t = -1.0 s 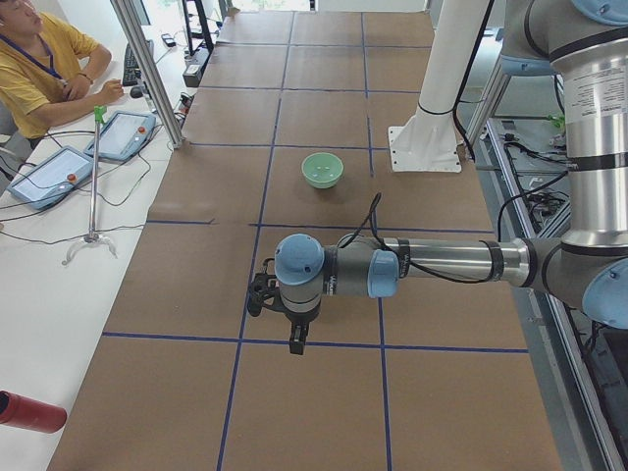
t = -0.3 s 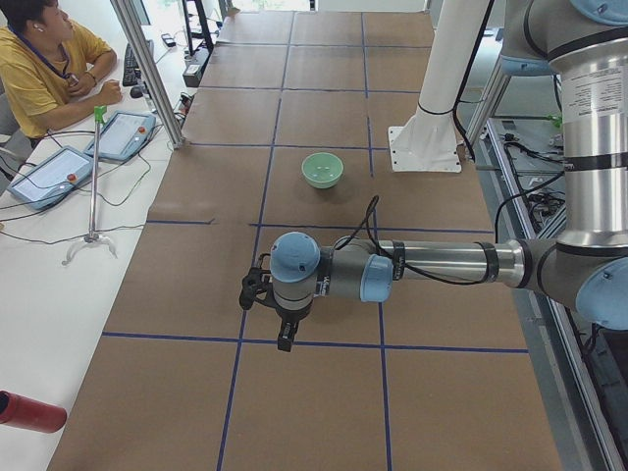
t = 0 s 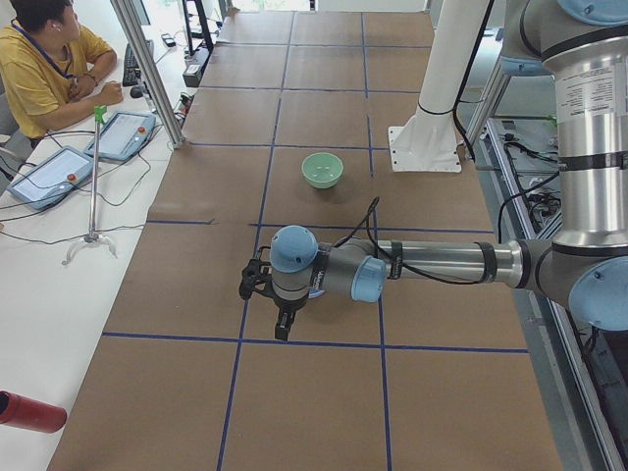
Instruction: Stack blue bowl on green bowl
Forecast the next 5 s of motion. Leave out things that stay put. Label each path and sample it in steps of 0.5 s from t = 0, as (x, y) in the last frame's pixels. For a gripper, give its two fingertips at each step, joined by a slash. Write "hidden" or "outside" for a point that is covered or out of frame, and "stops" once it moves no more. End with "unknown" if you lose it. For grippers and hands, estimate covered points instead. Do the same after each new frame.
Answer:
blue bowl: (305, 281) (305, 281) (305, 275) (302, 256) (300, 237) (296, 189) (306, 176) (316, 164) (321, 166) hidden hidden
robot gripper: (281, 339)/(293, 315) (292, 322)/(300, 300) (300, 303)/(305, 284) (301, 281)/(304, 268) (301, 259)/(302, 251) (300, 207)/(300, 201) (313, 192)/(312, 186) (327, 177)/(324, 171) (332, 178)/(325, 167) (312, 201)/(311, 185) (283, 233)/(291, 211)

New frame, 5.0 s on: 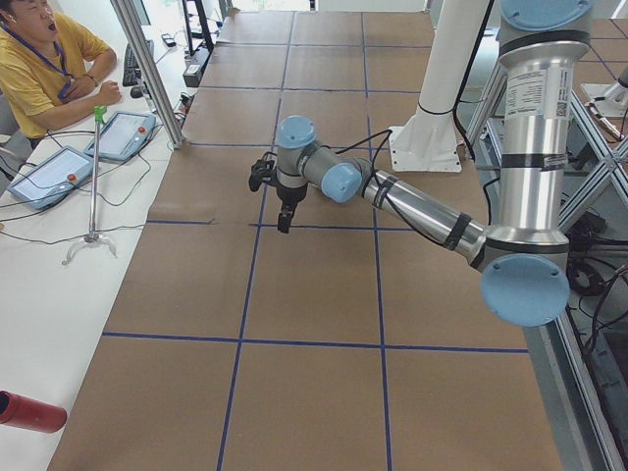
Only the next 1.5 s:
robot gripper: (283, 233)/(291, 211) (272, 307)/(284, 284) (282, 354)/(291, 326) (287, 367)/(294, 339)

